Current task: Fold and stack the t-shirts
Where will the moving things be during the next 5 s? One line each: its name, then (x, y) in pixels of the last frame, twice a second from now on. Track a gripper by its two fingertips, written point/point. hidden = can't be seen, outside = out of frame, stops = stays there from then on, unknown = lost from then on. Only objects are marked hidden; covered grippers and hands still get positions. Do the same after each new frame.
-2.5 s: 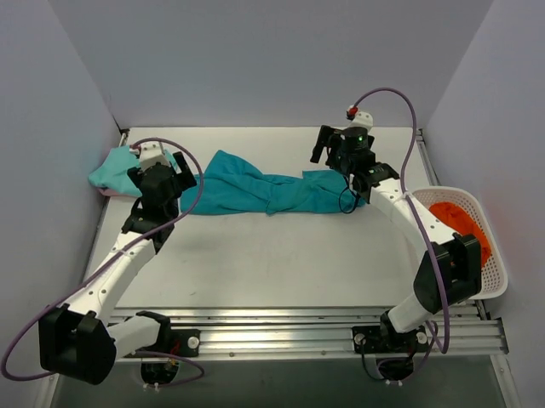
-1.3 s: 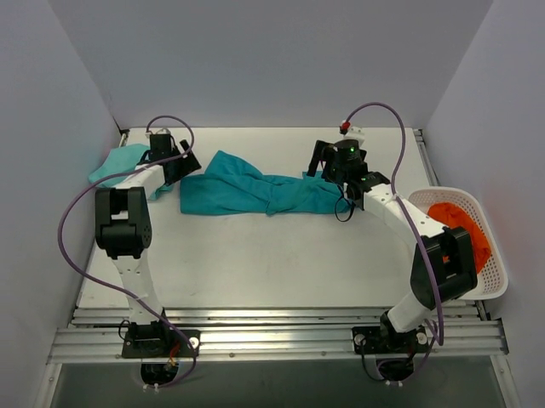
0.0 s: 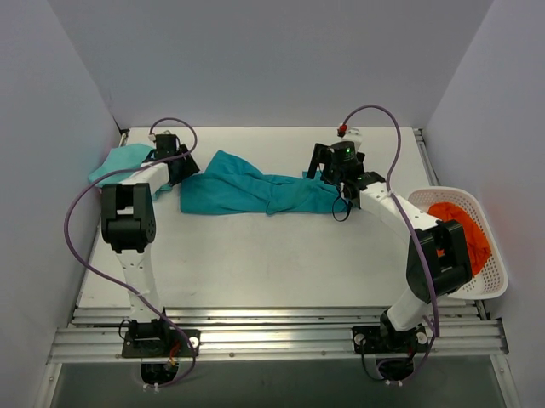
teal t-shirt: (267, 190) (267, 190) (267, 190) (267, 190) (267, 190) (266, 190) (272, 186) (284, 185) (291, 217) (269, 237) (254, 211)
robot's left gripper: (182, 179)/(197, 170) (190, 175)/(191, 175) (191, 177)/(191, 177) (191, 177)/(191, 177) (191, 177)/(191, 177) (191, 177)/(191, 177) (177, 156)/(177, 156) (158, 152)/(158, 152) (145, 127)/(145, 127) (200, 158)/(200, 158) (179, 148)/(200, 138)
robot's right gripper: (311, 167)/(336, 175) (309, 170)/(334, 178) (270, 187)/(294, 191) (271, 186)/(294, 190) (279, 194)/(283, 195) (283, 195)/(283, 195) (317, 150)/(317, 150) (384, 155)/(384, 155) (408, 104)/(408, 104) (331, 164)/(331, 164) (315, 139)/(339, 148)

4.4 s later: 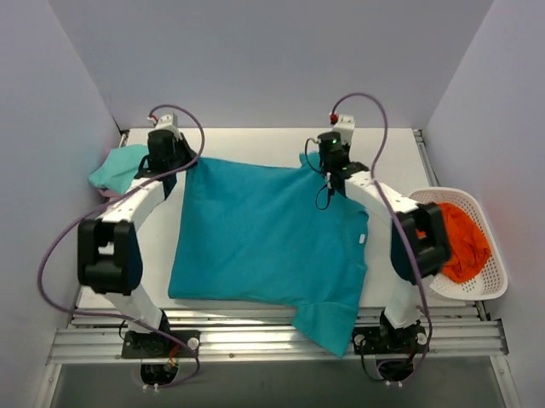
teal t-shirt: (271, 241) (254, 212) (252, 207) (252, 207) (252, 207) (252, 207) (269, 210) stops
robot's left gripper: (196, 152)/(196, 152) (182, 149)/(203, 139) (163, 148)/(187, 137) (179, 203)/(204, 192) (182, 204)/(206, 193) (181, 204)/(206, 193) (177, 205)/(202, 193) (177, 229)/(203, 217) (179, 248)/(204, 235) stops
robot's right gripper: (333, 154)/(333, 154) (314, 143)/(338, 152) (313, 153)/(340, 165) (329, 221)/(352, 238) (322, 223)/(342, 238) (327, 231)/(327, 231) (348, 228)/(349, 229) (327, 216)/(350, 232) (305, 271)/(327, 284) (302, 297)/(324, 311) (306, 283)/(328, 299)

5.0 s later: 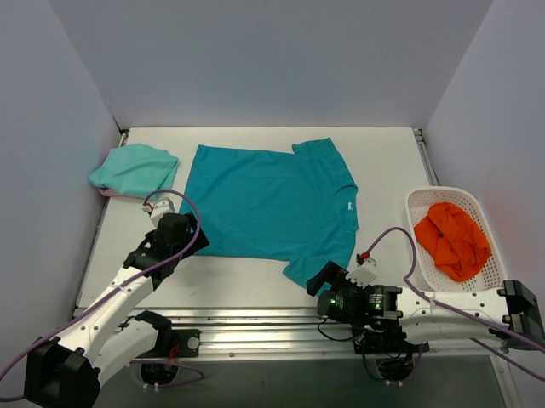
robot's left gripper: (179, 248)/(204, 236) (179, 248)/(204, 235) (179, 247)/(205, 235) (177, 258)/(201, 242) (187, 260)/(209, 243) (187, 261)/(195, 252) (183, 264)/(201, 245) (189, 262)/(208, 242) (196, 257)/(204, 249) (201, 253)/(201, 253) (197, 237)/(197, 237)
robot's right gripper: (306, 282)/(328, 298) (307, 276)/(328, 292) (313, 285)/(316, 288) (319, 289)/(319, 289) (321, 283)/(321, 283) (324, 282)/(324, 282) (330, 279)/(330, 279) (334, 277)/(334, 277) (338, 275)/(338, 275) (339, 275)/(339, 275) (339, 256)/(339, 256)

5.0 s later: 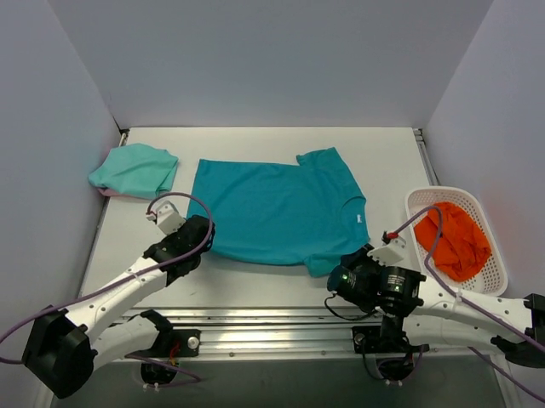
teal t-shirt: (280, 212) (278, 204) (276, 202) (272, 202) (264, 201) stops
robot's left gripper: (197, 238)/(197, 238) (197, 221)/(197, 221) (202, 216)/(202, 216) (209, 211)/(212, 209) (193, 207)/(212, 191) (192, 192)/(211, 176) (194, 196)/(213, 181) stops
robot's right gripper: (339, 258)/(339, 258) (339, 224)/(339, 224) (344, 210)/(344, 210) (336, 204)/(336, 204) (340, 182)/(357, 199) (296, 192)/(319, 206) (300, 203)/(319, 216) (315, 203)/(331, 215) (320, 209)/(325, 213) (323, 211)/(323, 211) (321, 204)/(321, 204)

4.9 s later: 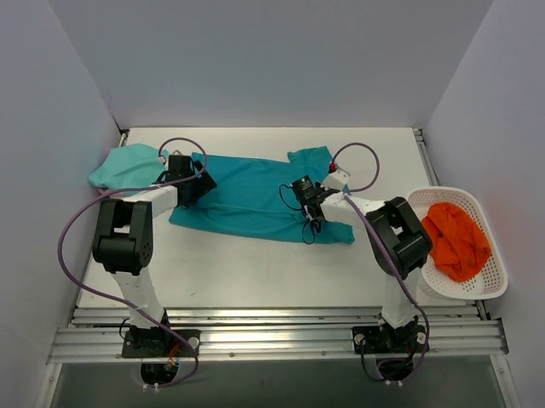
teal t-shirt: (264, 198) (265, 193) (266, 189) (268, 183) (270, 179) stops
robot's left gripper: (197, 199)/(215, 184) (197, 198)/(216, 184) (199, 195)/(218, 180) (201, 193)/(219, 179) (203, 191)/(221, 178) (205, 190)/(222, 177) (205, 191)/(223, 178) (203, 198)/(222, 184) stops
robot's right gripper: (321, 205)/(321, 205) (321, 199)/(322, 200) (322, 194)/(323, 194) (322, 186)/(322, 186) (325, 175)/(325, 175) (303, 150)/(319, 166) (318, 139)/(336, 157) (317, 175)/(317, 175) (309, 184)/(309, 184) (316, 186)/(316, 186) (310, 182)/(310, 182)

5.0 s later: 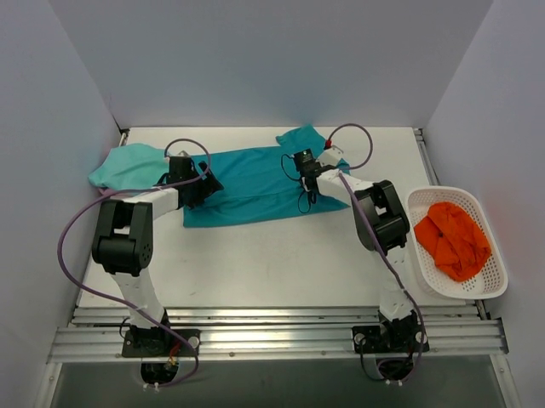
teal t-shirt: (272, 180) (271, 179) (271, 178) (271, 178) (271, 178) (271, 178) (270, 178) (278, 188) (282, 210) (280, 215) (280, 215)
robot's left gripper: (204, 200)/(223, 186) (205, 198)/(224, 185) (189, 185)/(211, 173) (191, 205)/(213, 191) (200, 238)/(219, 220) (203, 225)/(219, 207) (205, 215)/(210, 208) (209, 220)/(209, 220) (195, 237)/(205, 226) (187, 238)/(206, 221) (192, 188)/(211, 175)
robot's right gripper: (310, 182)/(310, 182) (285, 153)/(292, 158) (319, 158)/(339, 174) (332, 182)/(352, 200) (331, 207)/(349, 224) (327, 190)/(344, 207) (336, 196)/(336, 196) (347, 216)/(347, 216) (349, 225)/(359, 238) (350, 219)/(370, 240) (326, 153)/(346, 170)

